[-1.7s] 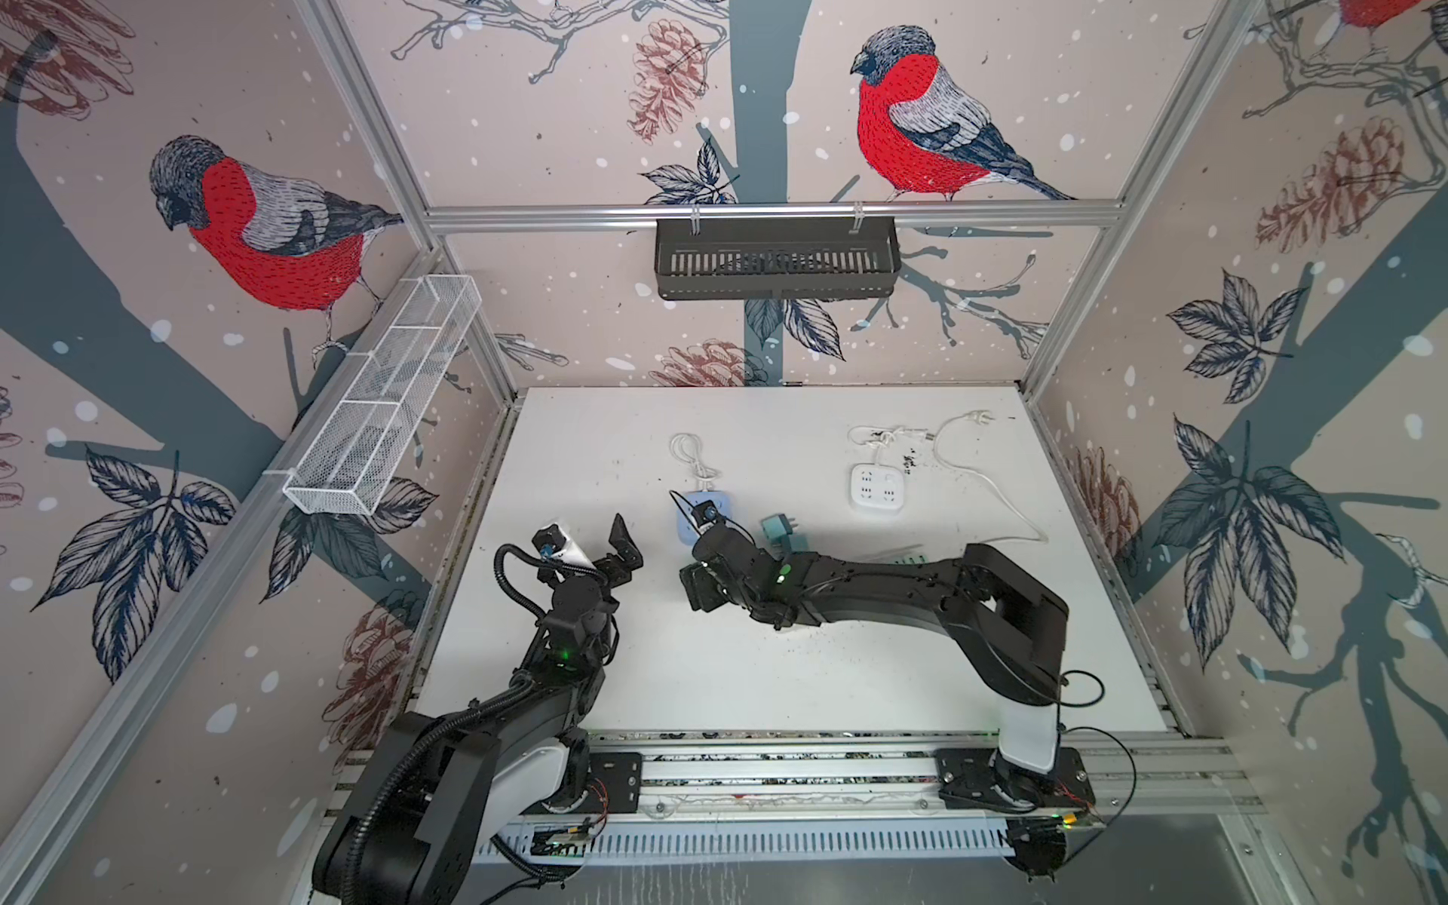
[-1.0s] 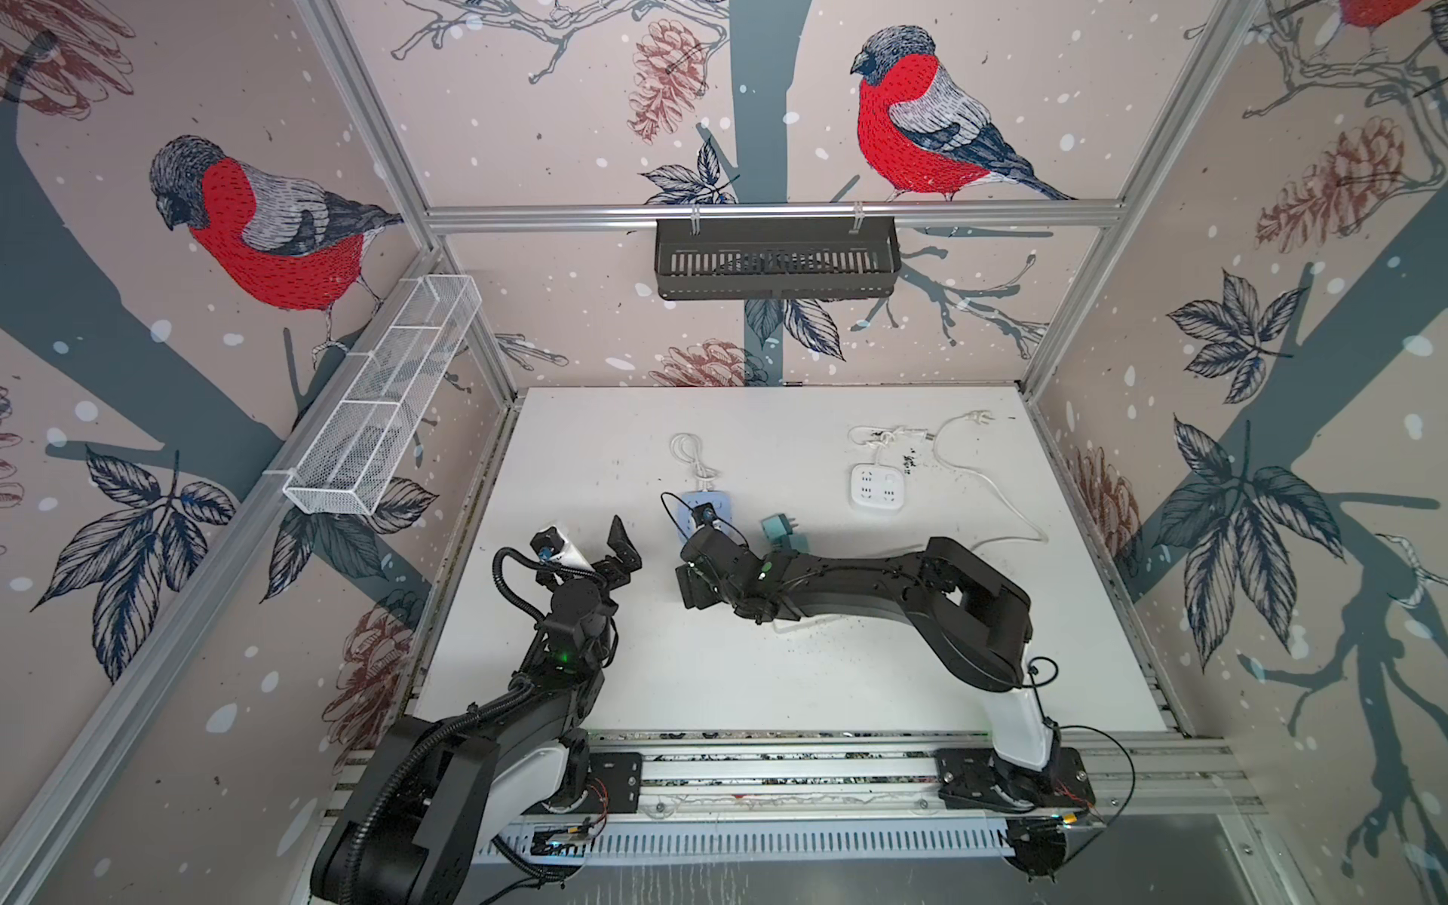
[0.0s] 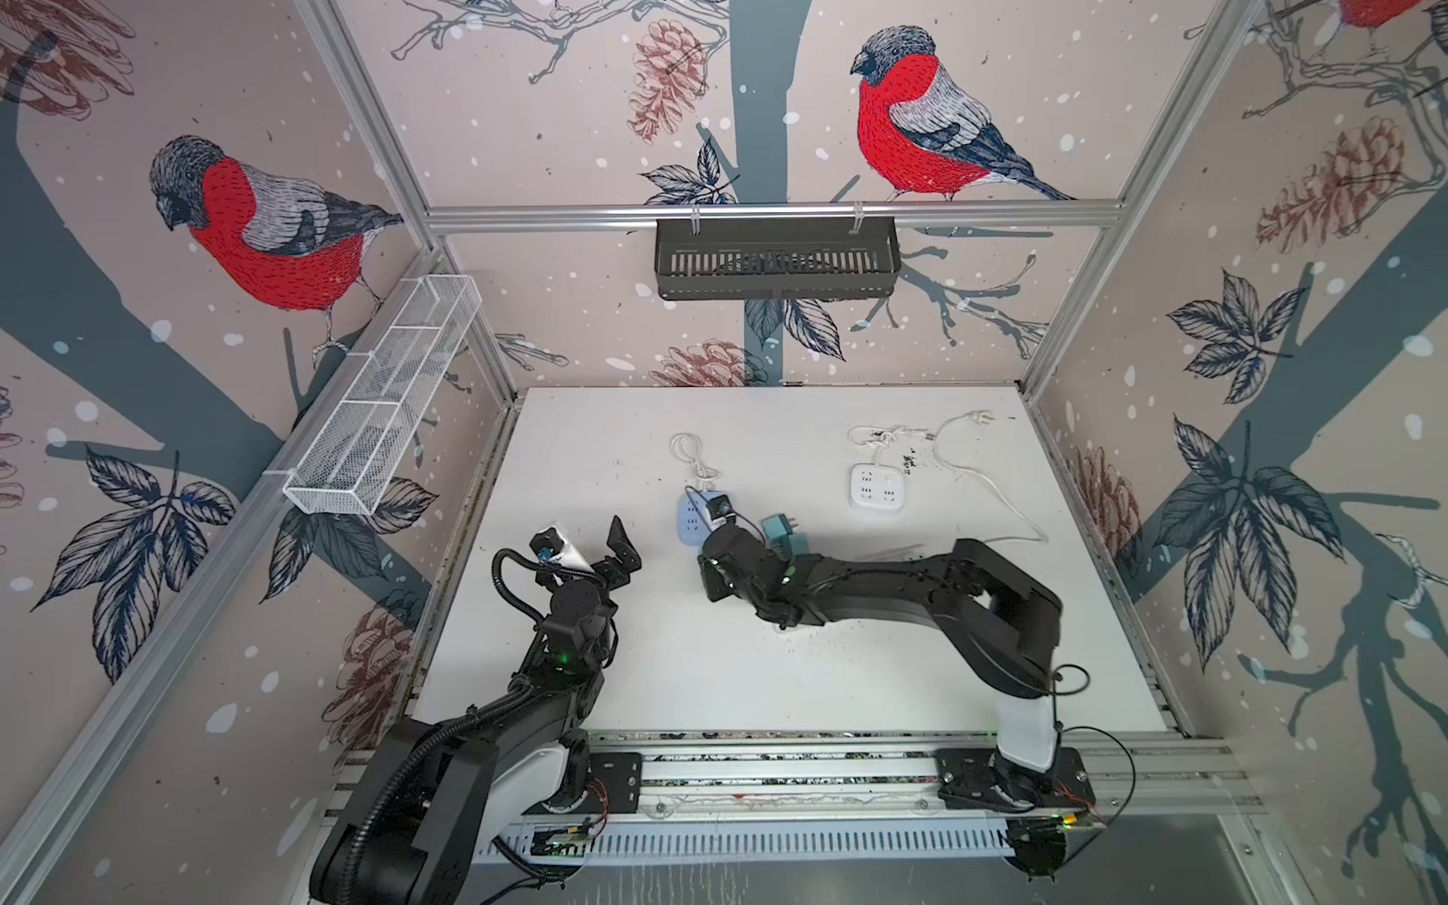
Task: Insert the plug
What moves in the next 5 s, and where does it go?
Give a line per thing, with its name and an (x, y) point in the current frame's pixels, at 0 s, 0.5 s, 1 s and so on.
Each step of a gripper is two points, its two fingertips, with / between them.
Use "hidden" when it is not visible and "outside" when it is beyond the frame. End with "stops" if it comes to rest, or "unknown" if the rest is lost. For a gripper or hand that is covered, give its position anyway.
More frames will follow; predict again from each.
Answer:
light green plug: hidden (823, 498) (833, 525) (829, 539) (819, 545) (817, 548) (819, 550) (769, 517) hidden hidden hidden
left gripper: (557, 527)/(618, 514) (596, 493)/(652, 493) (709, 485)/(745, 521) (775, 500)/(803, 551) (803, 516)/(826, 563) (819, 534)/(823, 559) (821, 538)/(826, 559) (768, 508)/(777, 527) (738, 501)/(750, 520) (721, 509)/(734, 529) (711, 514)/(724, 534)
right gripper: (710, 600)/(701, 566) (793, 518)/(813, 498) (817, 533)/(842, 510) (815, 550)/(840, 523) (810, 557)/(830, 529) (806, 559)/(826, 536) (803, 568)/(837, 527) (863, 518)/(923, 495) (918, 486)/(985, 490) (947, 479)/(1013, 500) (952, 478)/(1017, 500)

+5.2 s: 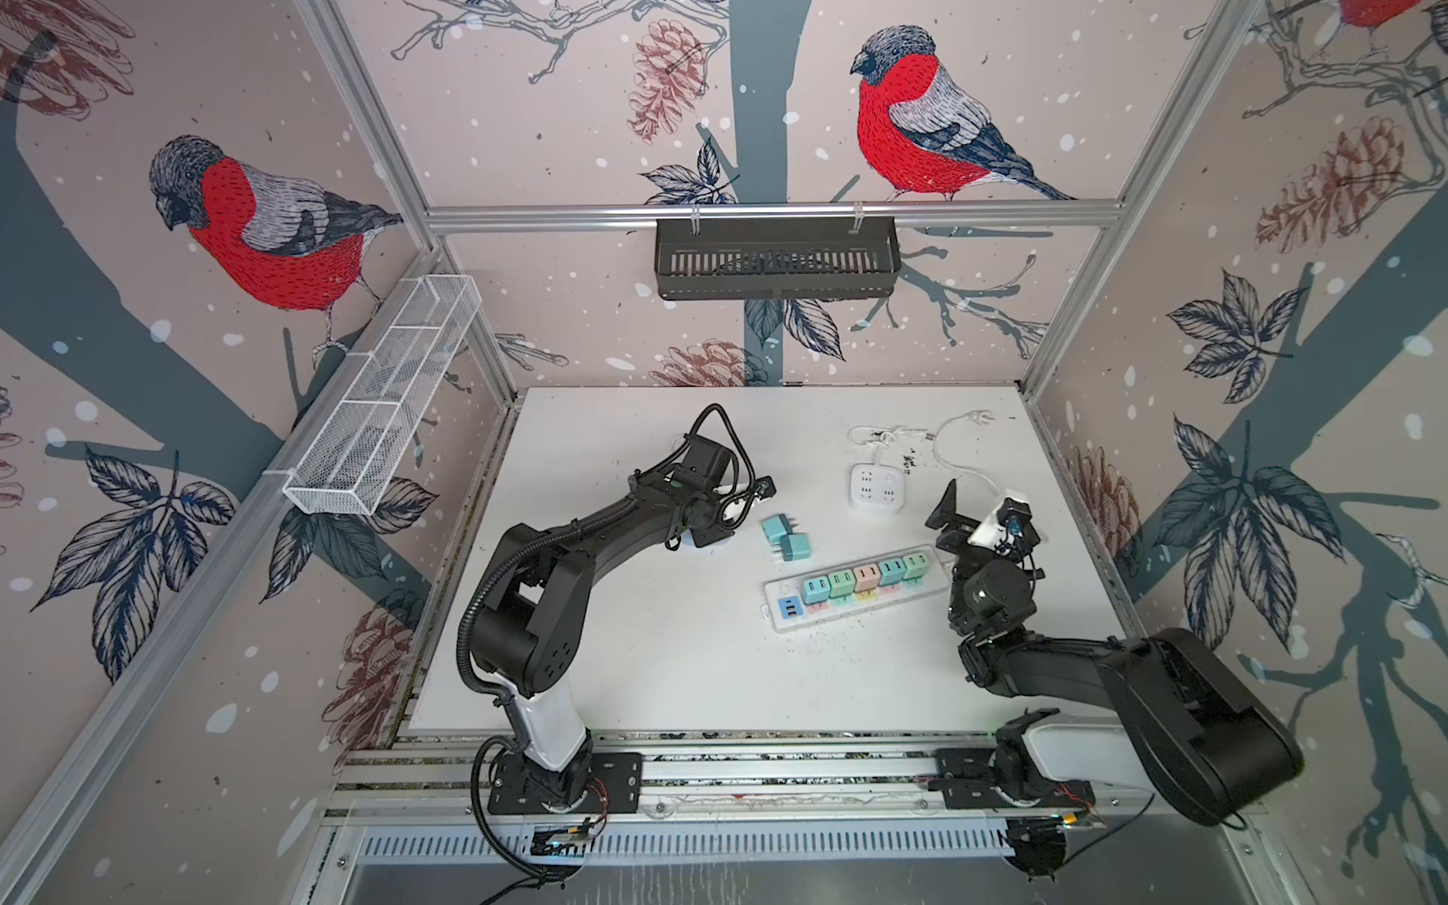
left gripper: (710, 516)/(722, 536) (708, 514)/(722, 532) (708, 511)/(724, 523) (722, 507)/(738, 518) (722, 509)/(738, 520) (722, 509)/(738, 520) (721, 508)/(737, 519) (715, 506)/(731, 517) (690, 506)/(712, 515) (643, 509)/(684, 513) (605, 514)/(660, 512)
right gripper: (952, 477)/(1016, 498) (955, 480)/(1020, 502) (959, 480)/(1025, 505) (959, 482)/(1027, 507) (959, 482)/(1027, 507) (959, 482)/(1027, 507) (959, 482)/(1027, 507) (959, 482)/(1027, 507) (932, 480)/(996, 496) (863, 475)/(918, 469) (803, 486)/(839, 462)

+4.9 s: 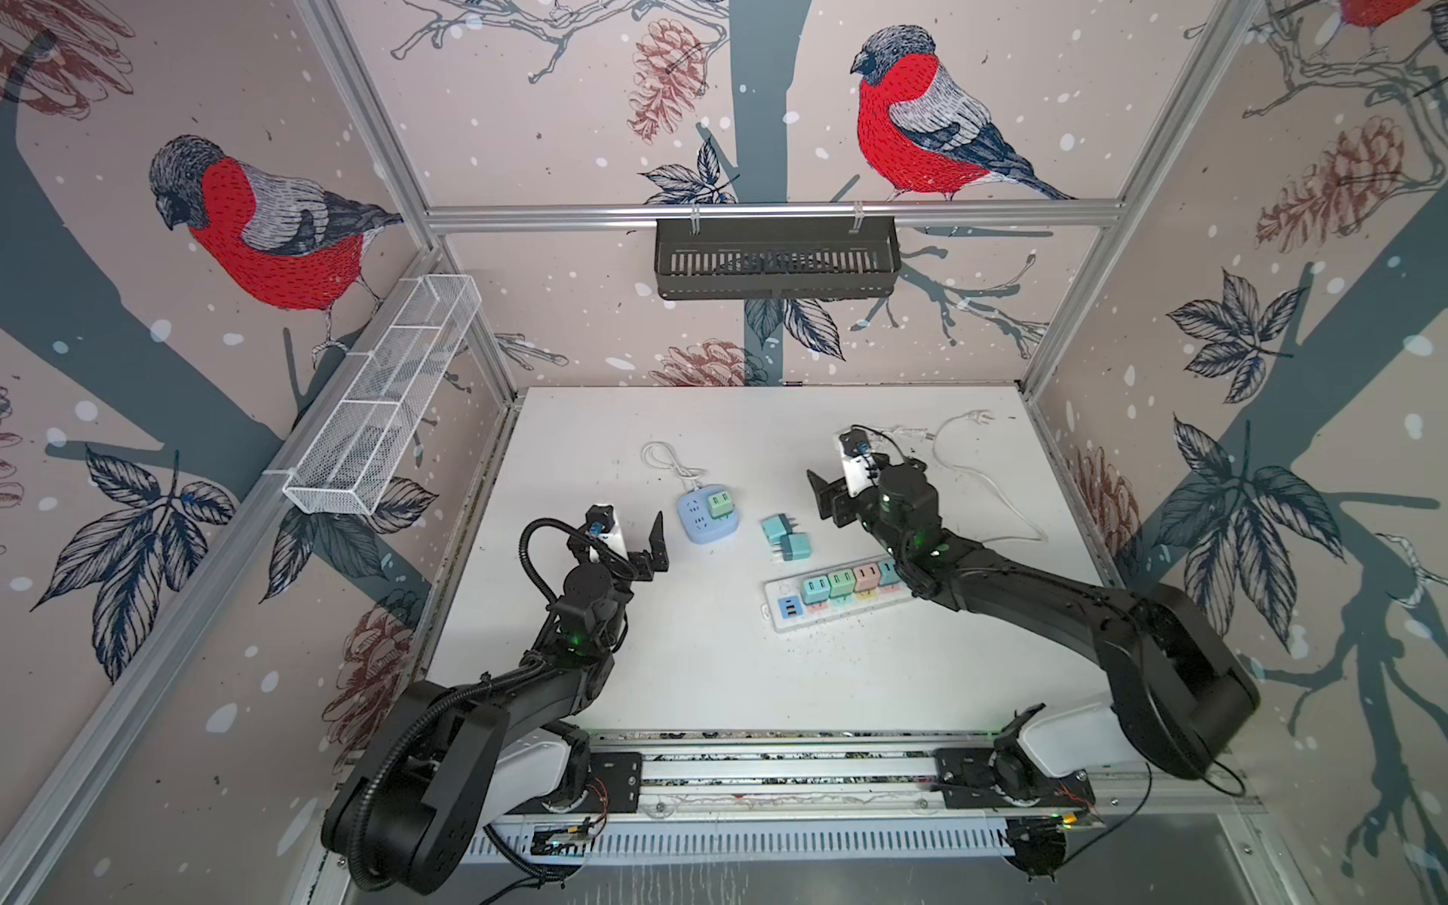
teal plug: (776, 527) (776, 527) (776, 527) (781, 514) hidden (790, 500) (790, 497) (800, 486) (824, 484) (835, 495) (835, 510)
left gripper: (606, 511)/(661, 511) (600, 523)/(658, 516) (597, 523)/(658, 516) (602, 518)/(661, 511) (604, 518)/(663, 511) (604, 518)/(663, 511) (600, 505)/(660, 500) (588, 463)/(653, 455) (608, 463)/(668, 460) (618, 473)/(673, 473) (710, 472)/(750, 504)
right gripper: (808, 471)/(855, 448) (785, 550)/(774, 518) (785, 559)/(771, 527) (789, 535)/(780, 508) (788, 522)/(787, 494) (789, 525)/(788, 497) (788, 515)/(794, 491) (794, 500)/(809, 478) (814, 495)/(833, 473) (822, 507)/(848, 484) (822, 522)/(849, 499)

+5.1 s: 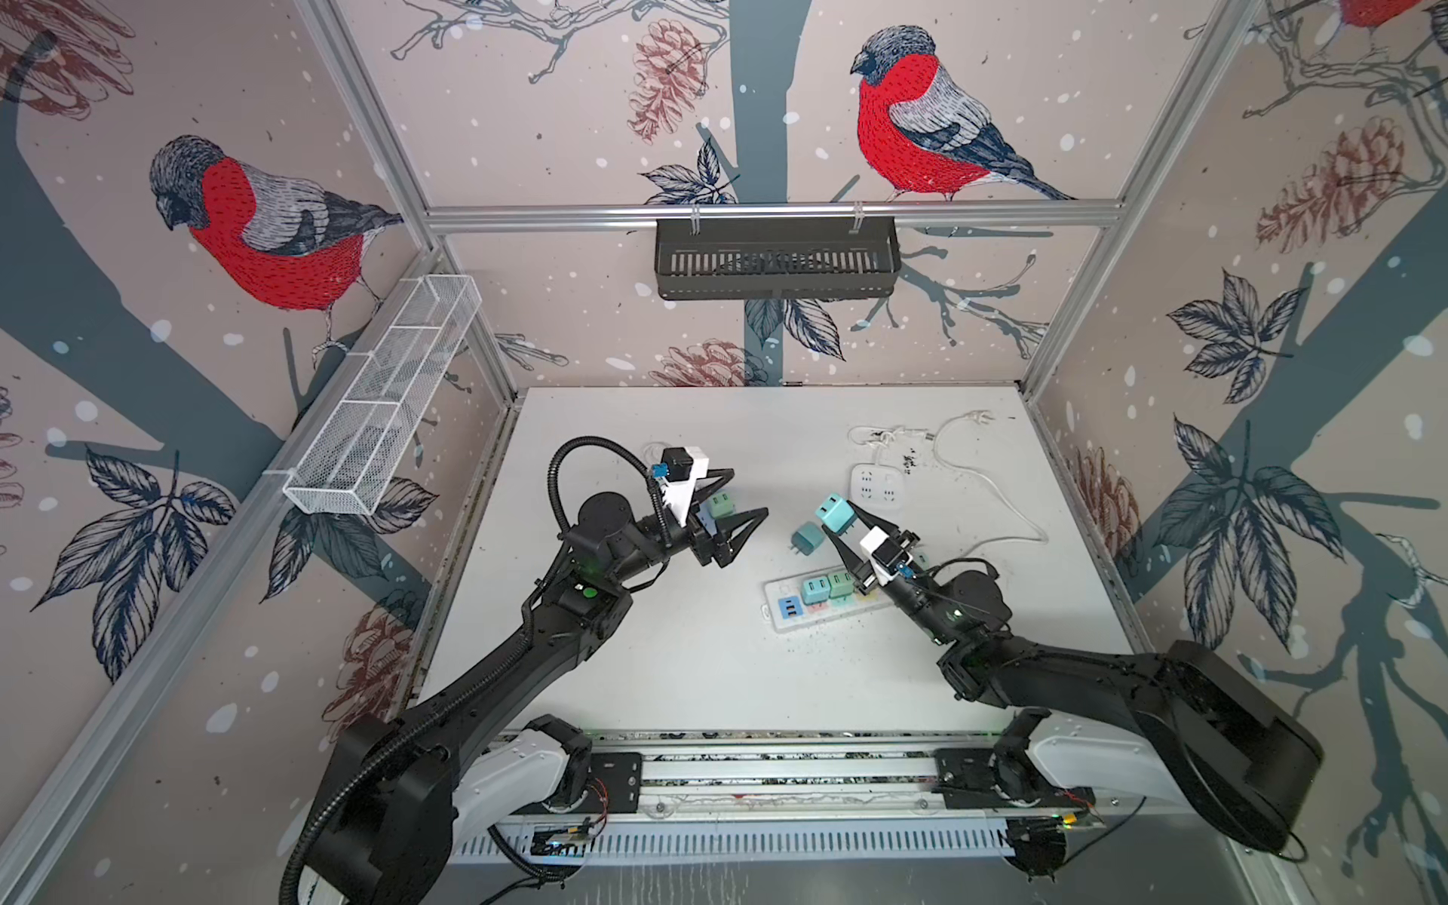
teal plug: (835, 514) (828, 520) (822, 520) (815, 520) (808, 519) (801, 514) hidden hidden hidden hidden hidden
left gripper: (733, 471)/(769, 511) (778, 486)/(806, 529) (791, 494)/(814, 529) (804, 501)/(822, 529) (813, 506)/(826, 528) (793, 500)/(806, 522) (732, 495)/(741, 520) (691, 514)/(703, 532) stops
right gripper: (821, 525)/(848, 502) (814, 532)/(842, 507) (810, 534)/(835, 508) (805, 537)/(829, 510) (801, 539)/(831, 509) (819, 534)/(879, 494) (880, 505)/(948, 480) stops

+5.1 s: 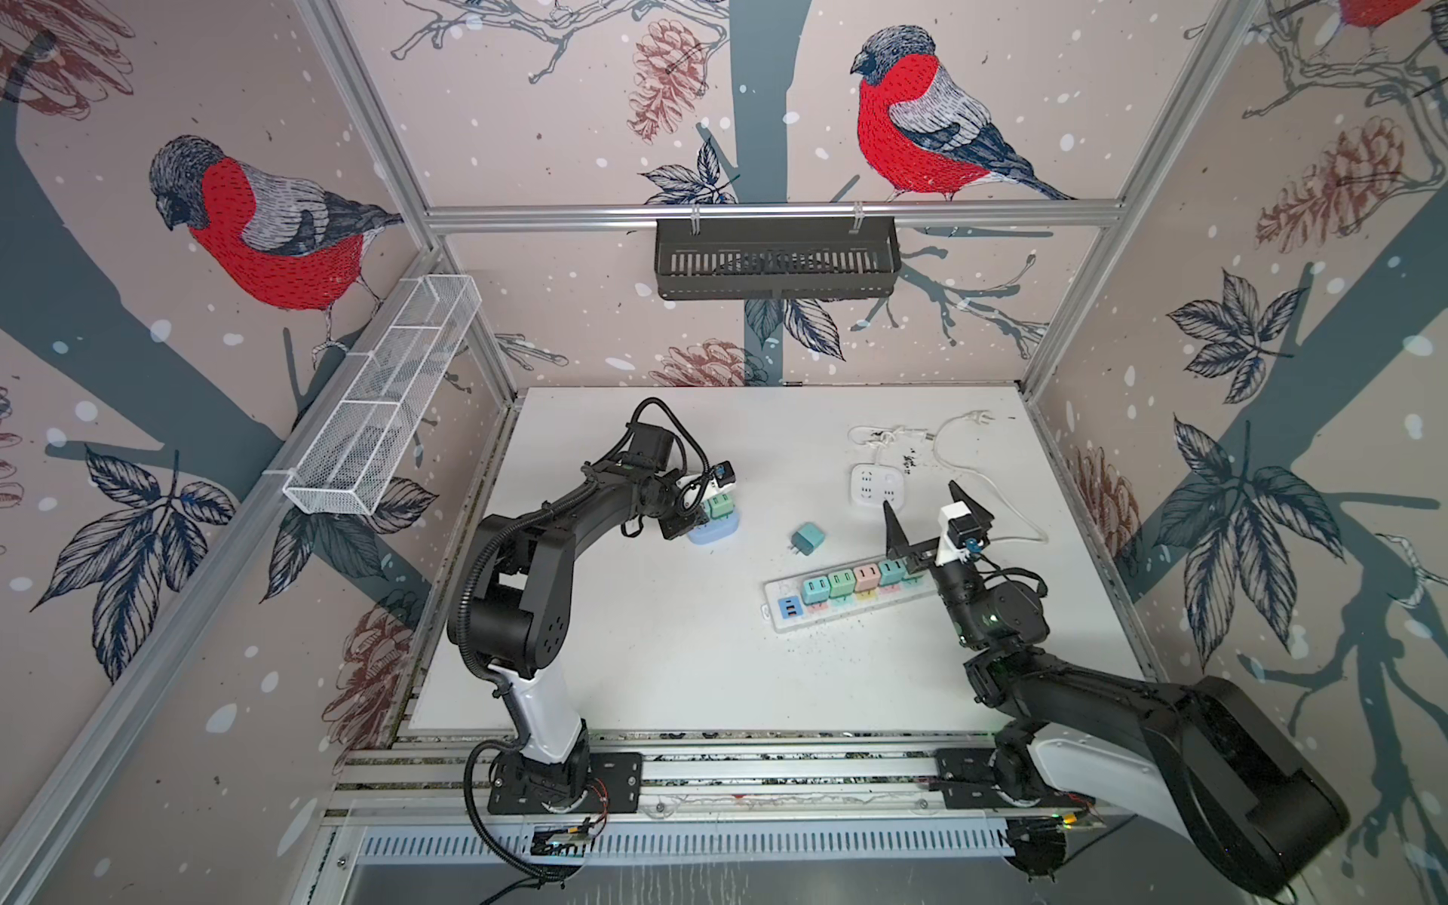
left gripper: (681, 516)/(695, 529) (681, 516)/(695, 529) (683, 516)/(697, 529) (683, 514)/(697, 527) (688, 504)/(699, 519) (688, 502)/(699, 518) (681, 497)/(697, 511) (654, 476)/(691, 483) (628, 454)/(685, 456) (606, 469)/(666, 466) (585, 493)/(644, 485)
right gripper: (885, 500)/(952, 480) (885, 500)/(952, 480) (885, 500)/(952, 480) (887, 500)/(952, 480) (887, 500)/(952, 480) (887, 500)/(954, 480) (892, 494)/(952, 480) (911, 472)/(943, 482) (931, 450)/(934, 484) (909, 453)/(906, 488) (877, 462)/(873, 493)

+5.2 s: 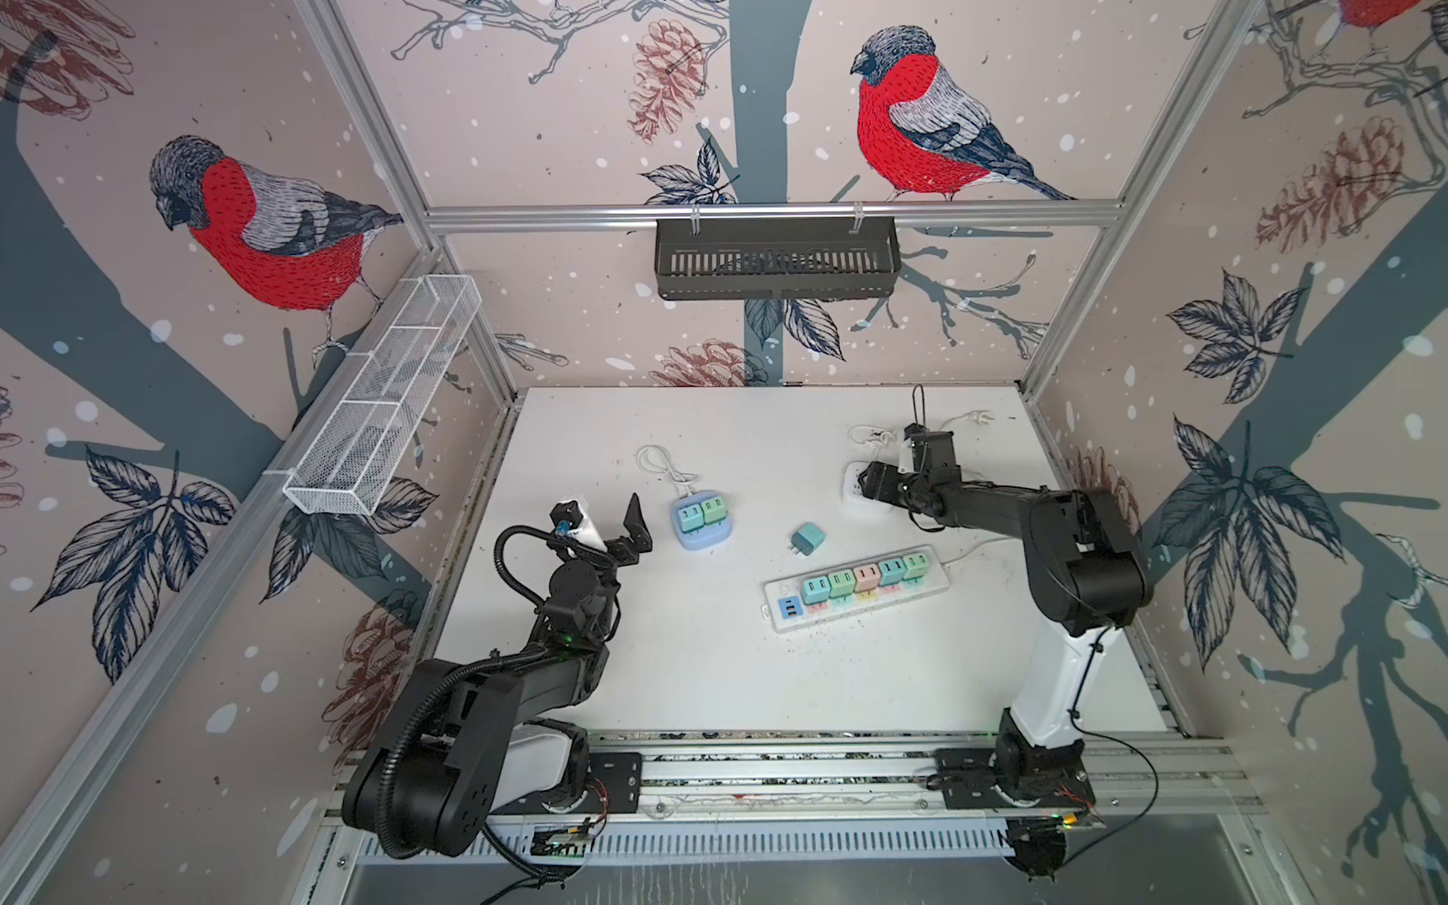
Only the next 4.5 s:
white square socket block: (869, 484) (839, 473) (801, 480) (783, 492) (783, 495) (783, 495) (783, 495) hidden hidden hidden
right gripper: (864, 466)/(860, 495) (837, 455)/(830, 484) (799, 462)/(794, 493) (780, 472)/(783, 507) (786, 486)/(792, 523) (784, 514)/(789, 550) (767, 516)/(771, 552) (760, 526)/(769, 561) (753, 536)/(767, 570) (749, 534)/(763, 568)

